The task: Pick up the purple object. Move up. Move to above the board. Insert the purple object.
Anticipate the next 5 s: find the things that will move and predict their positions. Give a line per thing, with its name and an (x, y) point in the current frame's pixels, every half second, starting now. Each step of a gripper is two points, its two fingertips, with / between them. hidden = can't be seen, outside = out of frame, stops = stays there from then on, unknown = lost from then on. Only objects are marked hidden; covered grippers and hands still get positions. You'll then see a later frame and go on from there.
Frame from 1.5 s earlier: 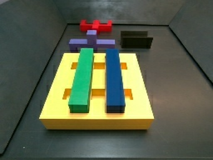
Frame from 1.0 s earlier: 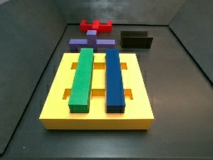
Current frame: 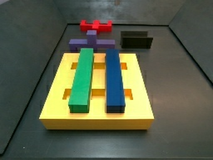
purple three-legged block: (92, 44) (92, 44) (92, 44) (92, 44) (92, 44) (92, 44) (92, 44) (92, 44) (93, 44) (92, 44) (92, 39)
robot gripper: (117, 4)/(116, 0) (111, 14)/(111, 9) (105, 24)/(105, 17) (99, 33)/(100, 25) (94, 39)/(95, 30) (89, 43)/(91, 35) (87, 45)/(89, 36) (87, 45)/(89, 36) (88, 41)/(89, 38) (88, 42)/(88, 39) (87, 35)/(88, 33)

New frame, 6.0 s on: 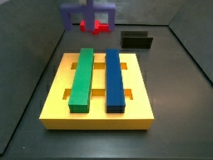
purple three-legged block: (88, 12) (91, 5) (94, 0) (95, 0) (96, 0) (97, 0) (98, 1) (96, 3) (94, 7) (96, 16) (97, 25)
robot gripper: (83, 4)/(84, 2) outside outside outside outside outside outside outside outside outside (93, 12)/(92, 7)

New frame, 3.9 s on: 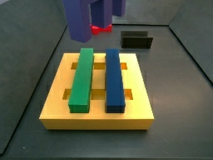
purple three-legged block: (94, 5) (95, 14) (97, 23) (95, 36) (92, 51) (93, 61) (97, 65) (99, 70) (98, 75) (96, 80) (96, 81)
robot gripper: outside outside (93, 12)/(92, 7) (89, 23)/(89, 18) (84, 41)/(85, 35) (85, 55)/(86, 47) (90, 59)/(90, 52) (92, 64)/(92, 56) (90, 69)/(91, 62) (88, 75)/(89, 67) (88, 76)/(89, 68)

